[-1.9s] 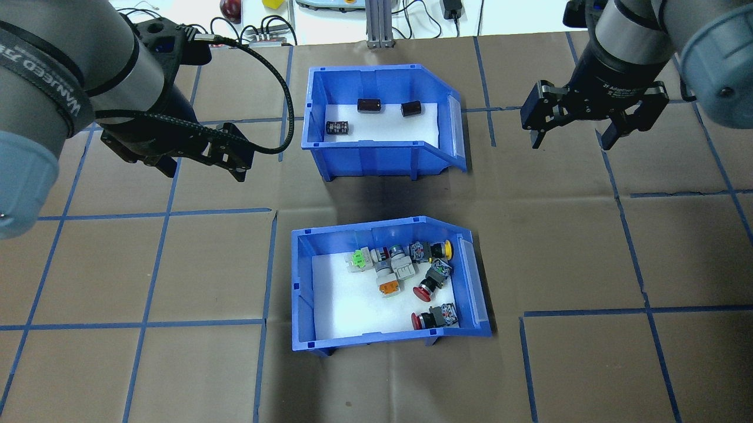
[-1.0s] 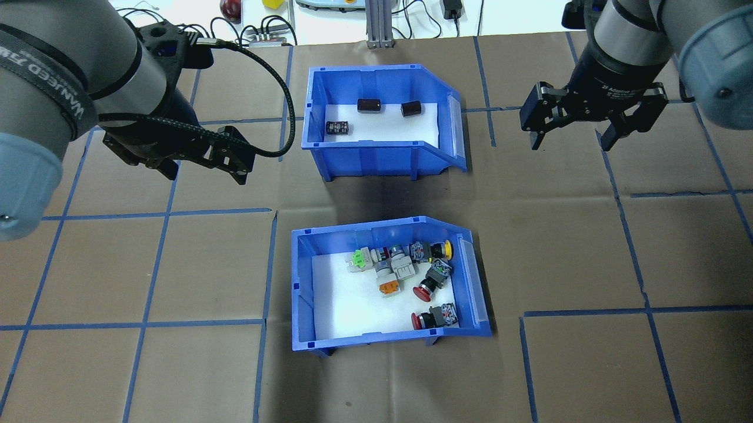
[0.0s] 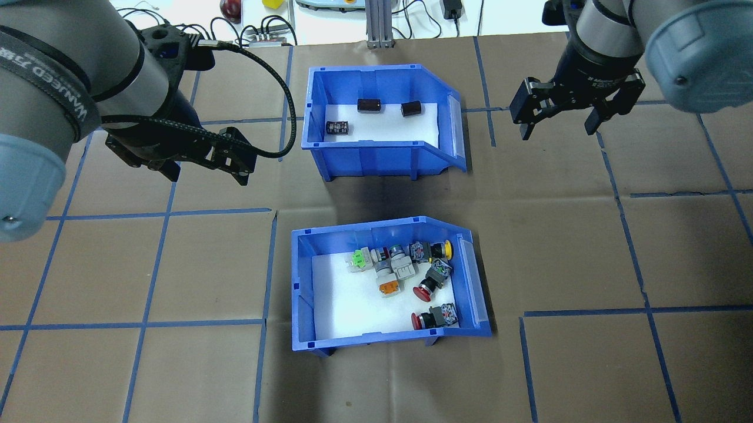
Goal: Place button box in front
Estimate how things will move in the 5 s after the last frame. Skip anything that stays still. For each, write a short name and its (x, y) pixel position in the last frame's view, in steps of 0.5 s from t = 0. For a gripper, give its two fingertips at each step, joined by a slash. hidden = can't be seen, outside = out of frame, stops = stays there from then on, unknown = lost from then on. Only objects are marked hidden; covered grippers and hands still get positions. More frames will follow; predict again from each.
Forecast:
blue bin with push buttons: (389, 286) (389, 286) (389, 286) (389, 286) (389, 286) (389, 286) (389, 286) (387, 278) (361, 250) (328, 216) (322, 191)
blue bin with black capacitors: (384, 122) (384, 122) (384, 122) (384, 122) (384, 122) (384, 122) (384, 122) (382, 121) (386, 109) (422, 79) (476, 61)
left gripper: (174, 181)/(244, 184) (184, 207)/(255, 186) (222, 284)/(275, 234) (275, 344)/(302, 278) (338, 375)/(345, 309) (353, 366)/(352, 303) (369, 362)/(365, 306) (377, 348)/(373, 314) (358, 321)/(354, 301) (322, 289)/(321, 268) (318, 257)/(315, 237)
right gripper: (525, 139)/(589, 133) (492, 123)/(541, 101) (438, 117)/(469, 82) (388, 119)/(402, 78) (359, 143)/(366, 98) (358, 166)/(363, 118) (358, 169)/(362, 128) (359, 160)/(362, 134) (363, 143)/(365, 125) (399, 114)/(401, 96) (459, 95)/(461, 77)

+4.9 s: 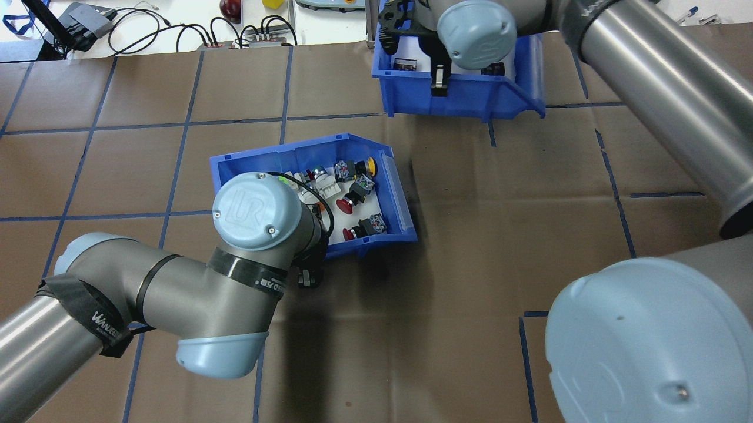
blue bin with push buttons: (313, 202) (363, 143) (383, 126) (394, 118) (392, 123) (393, 129) stops
blue bin with black capacitors: (459, 60) (554, 63) (594, 99) (622, 132) (623, 146) (620, 153) (614, 164) (606, 187) (591, 215) (548, 231) (483, 246)
left gripper: (312, 269)/(308, 249) (347, 200)/(344, 185) (366, 179)/(363, 164) (377, 168)/(375, 152) (375, 169)/(374, 151) (372, 176)/(379, 142) (329, 172)/(358, 127) (247, 158)/(305, 129) (177, 156)/(252, 156) (158, 180)/(229, 194) (140, 189)/(208, 202)
right gripper: (439, 94)/(441, 76) (549, 99)/(550, 82) (601, 138)/(601, 120) (638, 173)/(637, 155) (642, 189)/(641, 171) (643, 196)/(641, 179) (643, 210)/(641, 192) (637, 239)/(635, 221) (620, 274)/(618, 255) (559, 298)/(559, 279) (480, 321)/(480, 301)

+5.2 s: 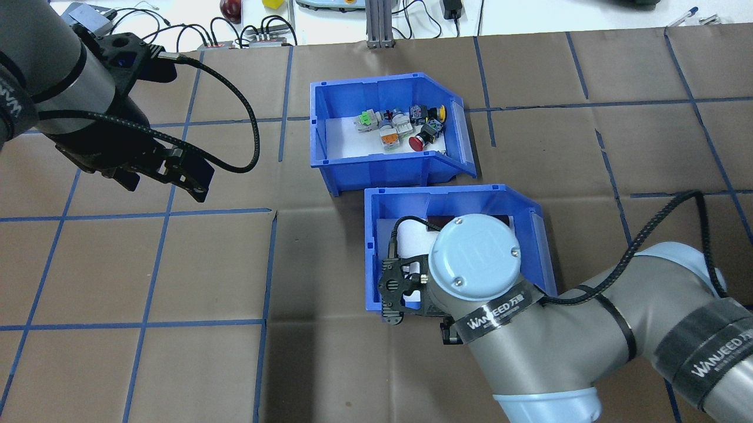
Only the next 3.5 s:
blue bin with black capacitors: (459, 251) (445, 259) (434, 264) stops
right gripper: (453, 329)/(452, 309) (435, 335)/(433, 315) (422, 341)/(420, 308) (417, 337)/(416, 286) (440, 312)/(447, 255) (489, 261)/(520, 215) (532, 210)/(591, 186) (540, 168)/(609, 168)

